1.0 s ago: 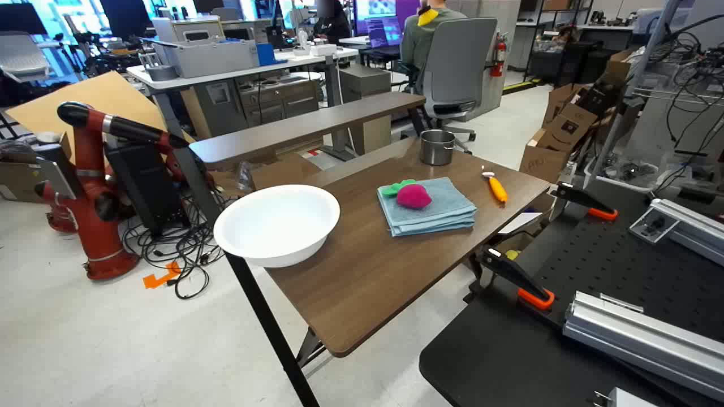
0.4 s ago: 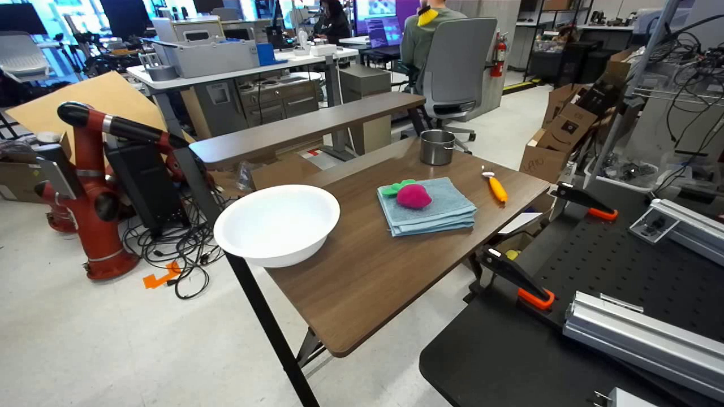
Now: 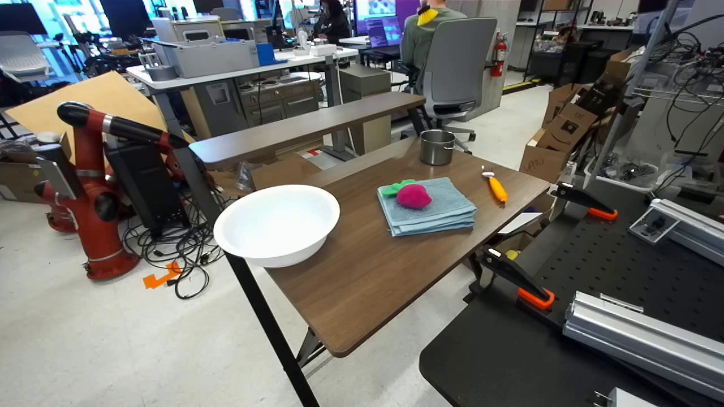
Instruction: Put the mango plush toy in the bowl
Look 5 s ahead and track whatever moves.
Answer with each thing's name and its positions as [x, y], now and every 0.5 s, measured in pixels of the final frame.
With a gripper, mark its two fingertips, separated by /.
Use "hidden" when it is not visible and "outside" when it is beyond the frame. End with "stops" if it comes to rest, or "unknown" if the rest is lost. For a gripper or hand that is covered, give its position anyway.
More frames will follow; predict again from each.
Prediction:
pink plush fruit with green leaves: [411, 194] [411, 194] [411, 194] [411, 194] [411, 194] [411, 194] [411, 194] [408, 185] [403, 168] [399, 151] [366, 135]
gripper: outside/[654, 9] [587, 55]/[561, 62] [510, 90]/[475, 94] [453, 128]/[413, 134] [436, 162]/[396, 173] [439, 166]/[400, 180] [445, 176]/[406, 190] [436, 187]/[408, 197] [422, 185]/[414, 188] [407, 153]/[402, 154] [373, 125]/[367, 125]

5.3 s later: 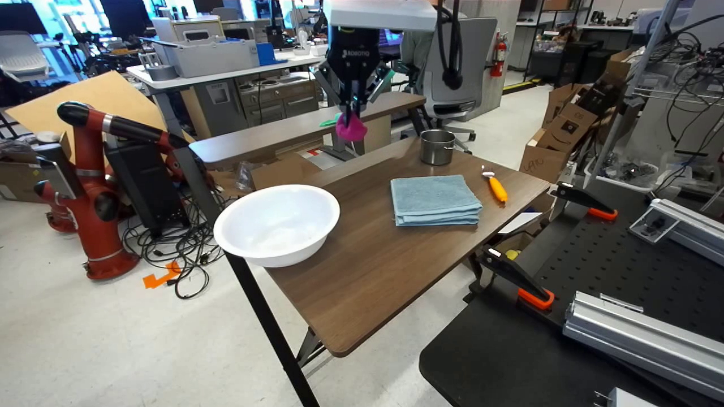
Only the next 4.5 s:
pink plush fruit with green leaves: [347, 127] [321, 146] [298, 167] [292, 194] [288, 211] [288, 215] [291, 218] stops
gripper: [355, 125]/[349, 125] [324, 142]/[318, 143] [304, 164]/[298, 165] [298, 193]/[292, 194] [293, 209]/[288, 211] [295, 209]/[280, 214] [304, 199]/[264, 212] [295, 183]/[245, 198] [296, 169]/[244, 183] [296, 169]/[243, 183]

